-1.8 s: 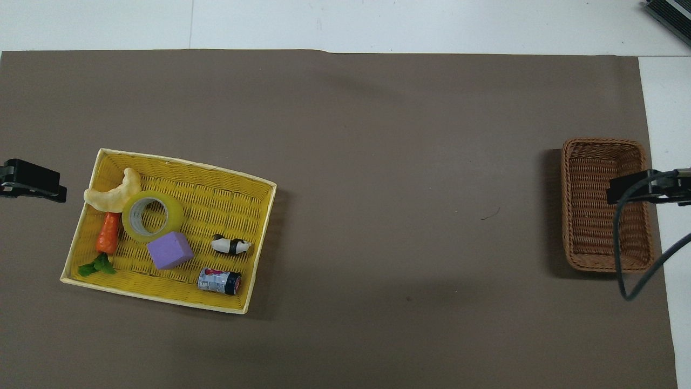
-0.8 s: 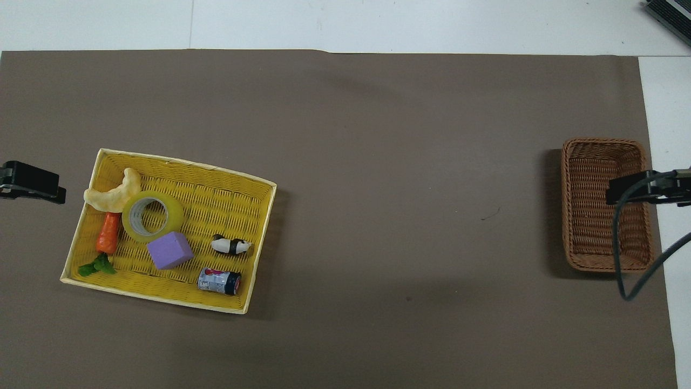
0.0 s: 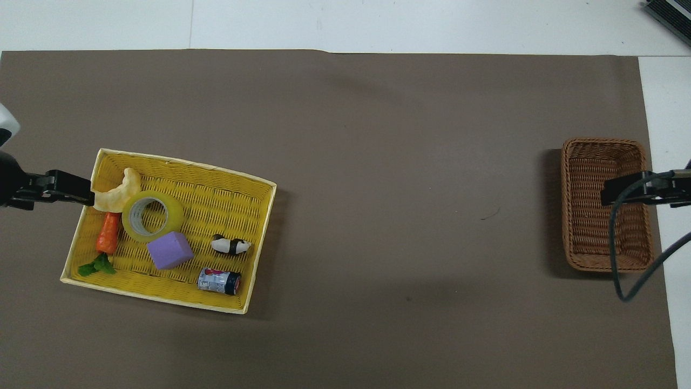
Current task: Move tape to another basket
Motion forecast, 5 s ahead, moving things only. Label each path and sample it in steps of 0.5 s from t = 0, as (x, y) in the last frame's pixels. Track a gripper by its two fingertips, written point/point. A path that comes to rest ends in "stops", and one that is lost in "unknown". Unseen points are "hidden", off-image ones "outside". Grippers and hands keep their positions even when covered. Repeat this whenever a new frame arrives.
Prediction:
yellow tape roll: (152, 216) (152, 216) (152, 216) (152, 216) (152, 216) (152, 216) (154, 214) (143, 196) (138, 189) (172, 183) (235, 183)
toy croissant: (116, 193) (116, 193) (116, 193) (116, 193) (116, 193) (116, 193) (117, 192) (121, 190) (131, 206) (144, 213) hidden
robot's left gripper: (88, 199)/(31, 203) (103, 201)/(49, 206) (118, 202)/(68, 208) (126, 204)/(80, 216) (139, 207)/(99, 218) (141, 215)/(122, 221) (143, 220)/(134, 222) (132, 203)/(122, 206) (123, 193)/(112, 195) (150, 187)/(140, 188) (223, 188)/(213, 190)
robot's right gripper: (671, 199)/(606, 198) (669, 200)/(605, 198) (669, 200)/(605, 198) (669, 200)/(605, 199) (669, 200)/(605, 199) (669, 200)/(605, 199) (669, 201)/(605, 199) (670, 201)/(605, 199) (670, 201)/(605, 199) (588, 180)/(534, 181) (482, 187)/(434, 186)

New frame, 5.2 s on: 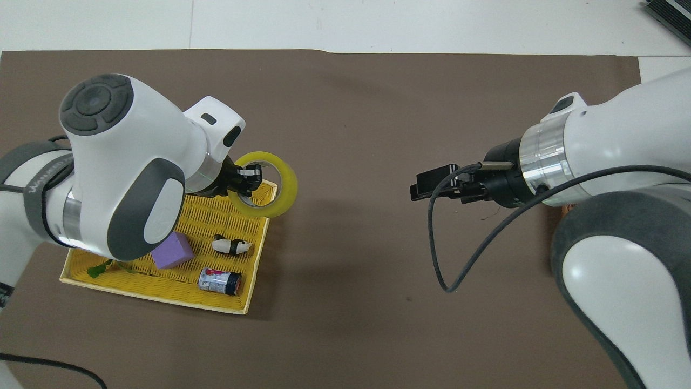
yellow tape roll: (263, 184) (317, 201) (359, 208) (385, 209) (399, 203) (419, 199) (520, 188) (601, 193) (615, 191) (609, 202) (605, 207)
robot's left gripper: (246, 190)/(236, 192) (300, 208)/(289, 211) (347, 216)/(337, 219) (374, 217)/(364, 220) (389, 213)/(360, 223) (322, 181)/(282, 202) (222, 156)/(180, 172) (116, 154)/(61, 156) (60, 198)/outside stops
robot's right gripper: (461, 195)/(416, 193) (410, 202)/(371, 194) (401, 203)/(367, 200) (396, 205)/(380, 204) (395, 203)/(395, 203) (400, 201)/(400, 201) (512, 190)/(512, 190) (596, 197)/(596, 197) (608, 190)/(608, 190) (601, 203)/(601, 203) (599, 206)/(596, 203)

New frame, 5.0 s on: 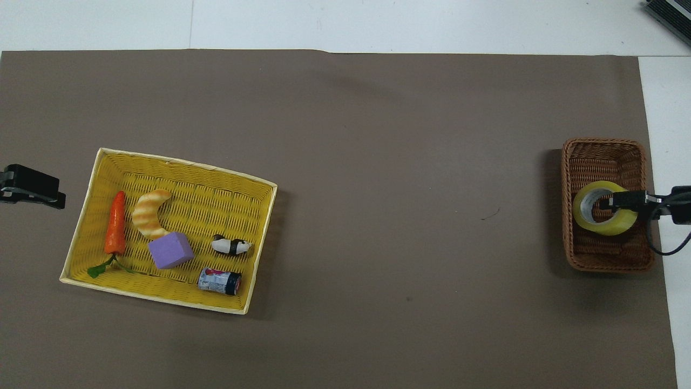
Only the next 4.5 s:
robot's right gripper: (599, 206)/(596, 204) (611, 208)/(601, 198) (637, 184)/(624, 178) (661, 150)/(631, 150) (664, 133)/(619, 133) (617, 150)/(559, 145) (675, 191)/(606, 181) (683, 203)/(616, 194) outside/(628, 203) (689, 208)/(622, 205)

